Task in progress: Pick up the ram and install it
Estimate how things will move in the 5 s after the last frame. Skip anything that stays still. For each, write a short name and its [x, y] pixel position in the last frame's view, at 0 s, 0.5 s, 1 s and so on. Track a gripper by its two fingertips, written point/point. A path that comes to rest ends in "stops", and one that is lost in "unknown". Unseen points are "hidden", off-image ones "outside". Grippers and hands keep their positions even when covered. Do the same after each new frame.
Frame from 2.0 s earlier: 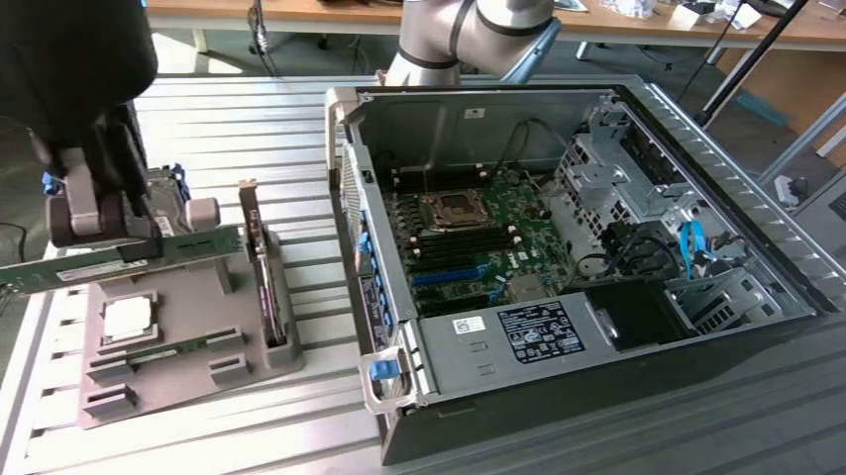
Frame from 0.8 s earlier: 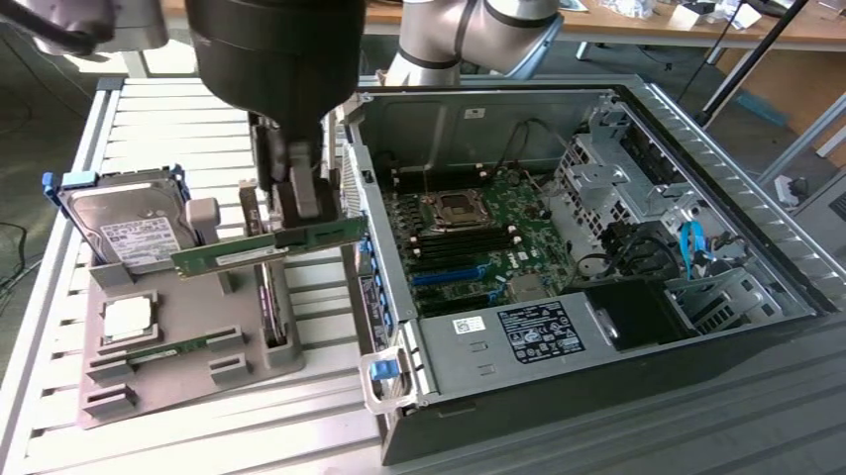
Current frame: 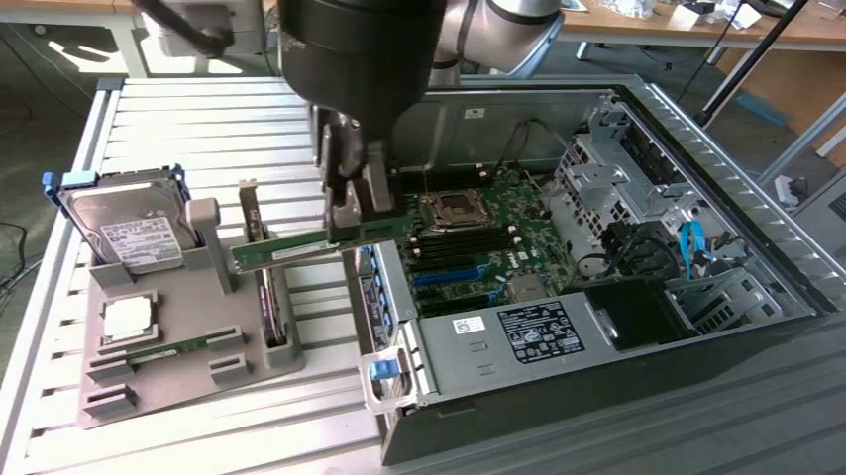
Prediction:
green RAM stick: [322, 244] [367, 239] [412, 235] [454, 230] [485, 228] [513, 226] [543, 221] [568, 219] stops
gripper: [342, 228]/[342, 230] [390, 223]/[391, 226] [429, 220]/[430, 222] [476, 215]/[477, 217] [507, 213]/[508, 214] [537, 210]/[539, 211] [567, 207]/[569, 208] [590, 204]/[592, 206] stops

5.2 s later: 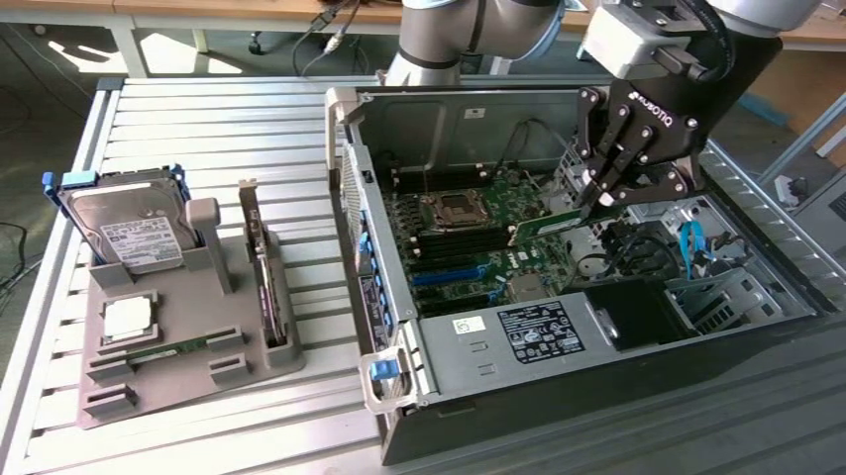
green RAM stick: [570, 220] [559, 219] [547, 221] [537, 221] [529, 219] [523, 221] [518, 223] [512, 223] [506, 224] [499, 224] [491, 225]
gripper: [587, 207]/[588, 208] [577, 205]/[578, 207] [564, 205]/[565, 207] [554, 207]/[555, 208] [545, 205]/[546, 207] [538, 206]/[539, 208] [532, 209]/[534, 210] [529, 214]/[530, 216] [525, 219]/[526, 220] [518, 217]/[519, 218] [504, 215]/[505, 216]

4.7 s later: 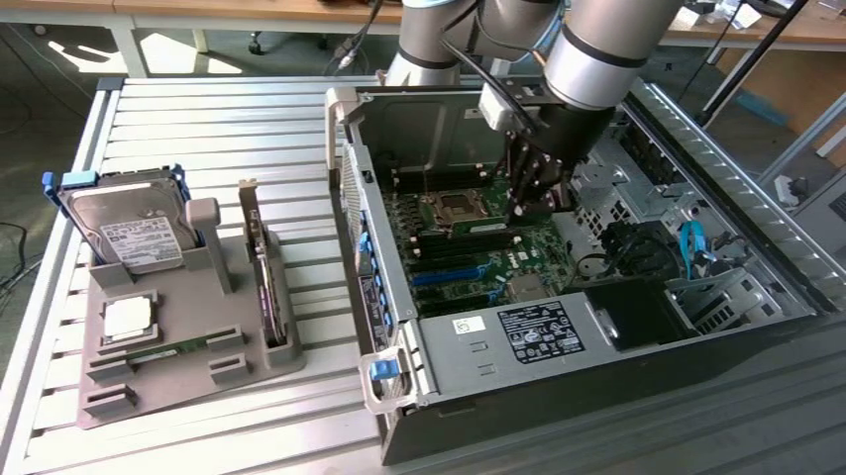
green RAM stick: [497, 224] [487, 225] [479, 229] [475, 232] [471, 235] [468, 237] stops
gripper: [513, 215]/[513, 217] [499, 216]/[499, 217] [489, 219]/[490, 221] [487, 224]/[487, 225] [484, 226]/[485, 227] [481, 227]/[481, 229] stops

